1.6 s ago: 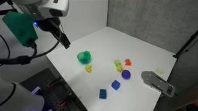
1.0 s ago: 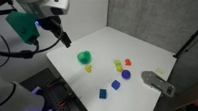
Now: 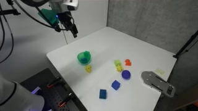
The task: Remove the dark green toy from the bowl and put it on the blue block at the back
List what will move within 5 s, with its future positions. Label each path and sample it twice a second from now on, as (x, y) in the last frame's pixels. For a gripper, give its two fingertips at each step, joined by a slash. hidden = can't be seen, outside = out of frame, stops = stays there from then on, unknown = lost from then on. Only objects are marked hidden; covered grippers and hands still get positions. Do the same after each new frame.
gripper: (75, 38)/(68, 31) (79, 42)/(72, 36) (81, 50)/(76, 45) (82, 55)/(77, 50) (83, 58)/(78, 54) (83, 59)/(78, 55) (84, 58)/(79, 55) (86, 58)/(80, 55) (87, 58)/(80, 57) (88, 58)/(81, 58) (88, 59)/(81, 59)

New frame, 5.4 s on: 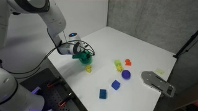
dark green toy: (85, 60) (86, 58) (88, 53) (98, 61) (107, 68) (114, 74) (115, 77) (115, 80) (116, 82) stops
gripper: (88, 60)/(83, 60) (88, 58)/(85, 58) (91, 52)/(89, 52) (104, 56)/(102, 56) (112, 64)/(110, 63) (118, 75)/(116, 73) (122, 81)/(120, 79) (121, 82)/(119, 80) (121, 81)/(119, 79) (122, 83)/(118, 78) (122, 82)/(117, 76)

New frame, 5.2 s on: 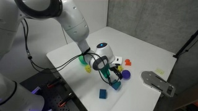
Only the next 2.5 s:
gripper: (121, 79)/(115, 72) (114, 68)/(109, 63) (108, 64)/(102, 58) (104, 59)/(98, 53) (98, 53)/(91, 46) (90, 43)/(82, 36)

